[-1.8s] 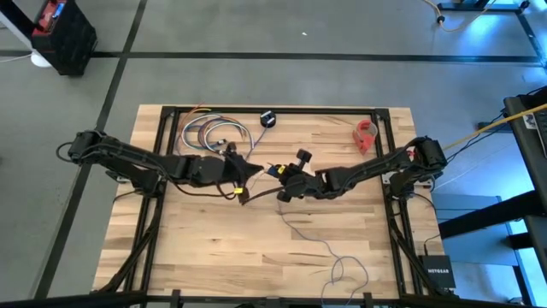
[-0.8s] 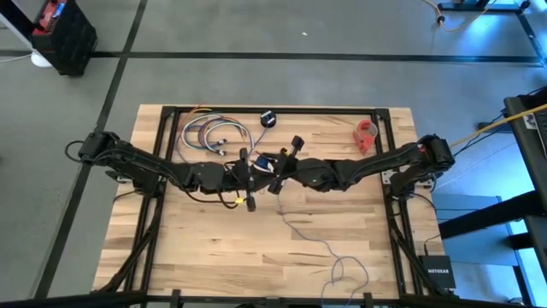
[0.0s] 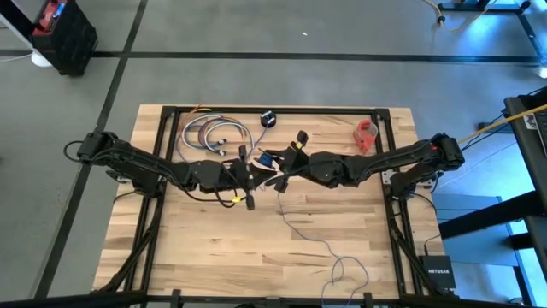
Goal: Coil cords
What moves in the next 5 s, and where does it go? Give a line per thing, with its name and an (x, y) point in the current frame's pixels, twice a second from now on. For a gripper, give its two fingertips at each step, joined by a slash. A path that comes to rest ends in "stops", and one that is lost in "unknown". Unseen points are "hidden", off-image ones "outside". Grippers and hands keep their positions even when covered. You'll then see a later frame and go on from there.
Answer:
blue spool: (267, 159) (266, 151) (270, 154) (272, 157) (272, 159) (274, 165) (283, 182) (286, 183) (281, 175) (273, 168) (267, 162)
robot's left gripper: (277, 177)/(277, 177) (276, 178)/(276, 178) (275, 179)/(275, 183) (281, 184)/(281, 196) (286, 186)/(287, 193) (283, 178)/(283, 179) (271, 175)/(271, 175) (265, 177)/(265, 177) (268, 176)/(268, 176) (278, 179)/(278, 179) (278, 179)/(278, 180)
robot's right gripper: (266, 149)/(266, 149) (263, 144)/(263, 143) (269, 147)/(269, 147) (271, 149)/(271, 149) (271, 150)/(271, 150) (271, 158)/(271, 158) (285, 175)/(285, 175) (289, 178)/(289, 178) (286, 171)/(286, 171) (272, 162)/(272, 162) (266, 154)/(266, 154)

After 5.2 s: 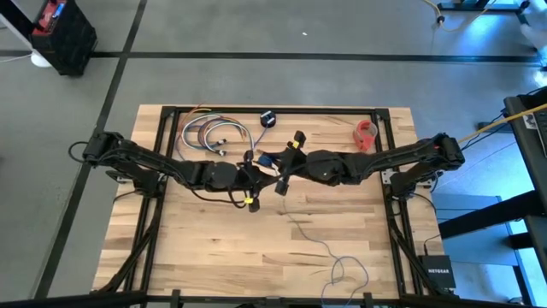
blue spool: (266, 160) (268, 160) (268, 160) (270, 170) (272, 180) (273, 181) (273, 175) (270, 169) (271, 168) (277, 168) (280, 169)
robot's left gripper: (278, 179)/(278, 180) (278, 183)/(278, 186) (278, 180)/(278, 187) (278, 182)/(278, 182) (270, 174)/(270, 174) (257, 173)/(257, 173) (260, 174)/(260, 174) (261, 183)/(261, 183) (258, 177)/(259, 183) (265, 171)/(266, 179) (270, 178)/(270, 185)
robot's right gripper: (264, 154)/(264, 154) (266, 154)/(266, 153) (265, 154)/(265, 154) (263, 155)/(263, 155) (266, 170)/(266, 169) (276, 181)/(276, 181) (277, 168)/(277, 168) (274, 163)/(274, 163) (274, 163)/(274, 163) (277, 160)/(278, 160) (279, 164)/(280, 164)

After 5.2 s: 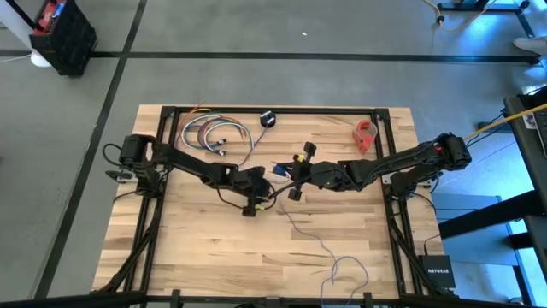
blue spool: (280, 169) (280, 169) (280, 169) (280, 169) (280, 169) (280, 169) (283, 168) (295, 161) (309, 156) (305, 159) (297, 166)
thin gray cord: (319, 244) (319, 244) (319, 244) (319, 244) (319, 244) (319, 244) (318, 242) (312, 234) (296, 219) (296, 222) (299, 227)
robot's left gripper: (270, 193)/(269, 200) (259, 185)/(258, 192) (272, 178)/(272, 186) (274, 176)/(274, 180) (273, 177)/(273, 178) (273, 174)/(273, 180) (275, 175)/(275, 176) (263, 161)/(263, 161) (224, 149)/(224, 149) (228, 161)/(231, 166) (242, 171)/(244, 179)
robot's right gripper: (279, 164)/(280, 164) (280, 165)/(280, 164) (280, 164)/(280, 164) (280, 164)/(280, 164) (280, 164)/(280, 164) (280, 165)/(280, 164) (281, 165)/(281, 165) (294, 155)/(294, 155) (309, 150)/(309, 150) (305, 153)/(305, 153) (302, 154)/(302, 153)

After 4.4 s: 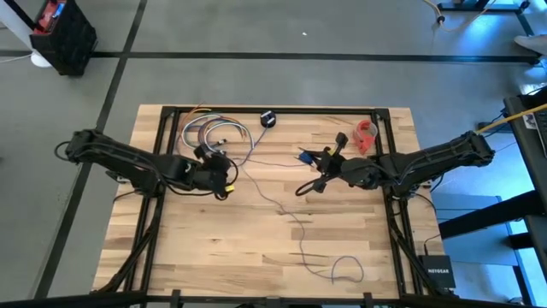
blue spool: (306, 157) (299, 165) (291, 172) (284, 179) stops
thin gray cord: (295, 221) (298, 226) (301, 231) (304, 236) stops
robot's left gripper: (229, 162)/(230, 165) (233, 171)/(236, 179) (263, 171)/(265, 180) (270, 180)/(270, 189) (278, 182)/(278, 190) (278, 186)/(278, 186) stops
robot's right gripper: (305, 152)/(305, 152) (304, 153)/(304, 153) (286, 167)/(286, 167) (280, 174)/(280, 173) (277, 179)/(277, 179) (277, 180)/(277, 178) (278, 176)/(279, 174) (293, 171)/(295, 165) (297, 171)/(298, 164) (293, 178)/(292, 171) (285, 176)/(285, 169)

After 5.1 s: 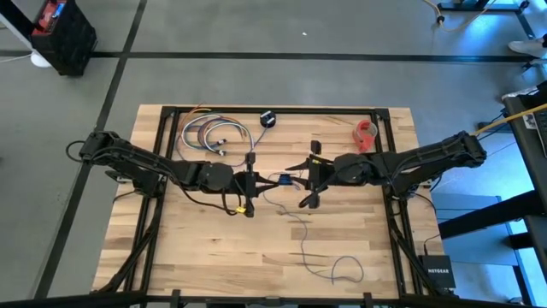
blue spool: (285, 180) (288, 164) (292, 153) (294, 151) (290, 157) (285, 160) (285, 161) (288, 168) (287, 169) (283, 162) (280, 160)
robot's left gripper: (278, 184)/(278, 184) (277, 186)/(277, 187) (281, 181)/(281, 190) (293, 165)/(294, 173) (293, 164)/(294, 172) (293, 169)/(295, 176) (293, 171)/(293, 171) (282, 159)/(282, 160) (264, 153)/(264, 153) (266, 158)/(266, 158) (281, 168)/(281, 169)
robot's right gripper: (285, 176)/(285, 170) (286, 169)/(286, 169) (300, 143)/(300, 142) (299, 146)/(299, 146) (295, 151)/(295, 151) (289, 155)/(290, 155) (289, 156)/(289, 156) (293, 168)/(293, 168) (293, 168)/(293, 167) (286, 157)/(286, 157) (284, 155)/(284, 155)

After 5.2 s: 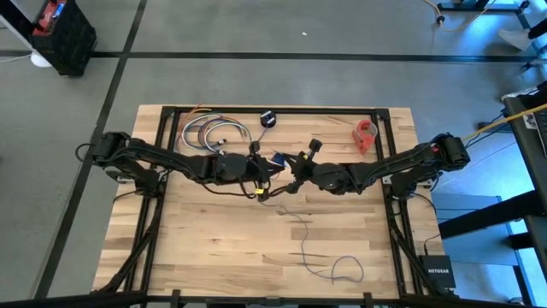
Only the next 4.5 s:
blue spool: (279, 159) (276, 147) (277, 146) (280, 145) (282, 141) (284, 137) stops
robot's left gripper: (284, 170)/(284, 170) (286, 170)/(286, 170) (284, 170)/(284, 172) (272, 172)/(273, 181) (275, 183)/(275, 191) (281, 193)/(280, 201) (284, 195)/(283, 202) (282, 199)/(280, 206) stops
robot's right gripper: (282, 154)/(283, 153) (281, 144)/(282, 143) (283, 142)/(283, 142) (286, 143)/(286, 142) (289, 137)/(289, 137) (292, 134)/(292, 134) stops

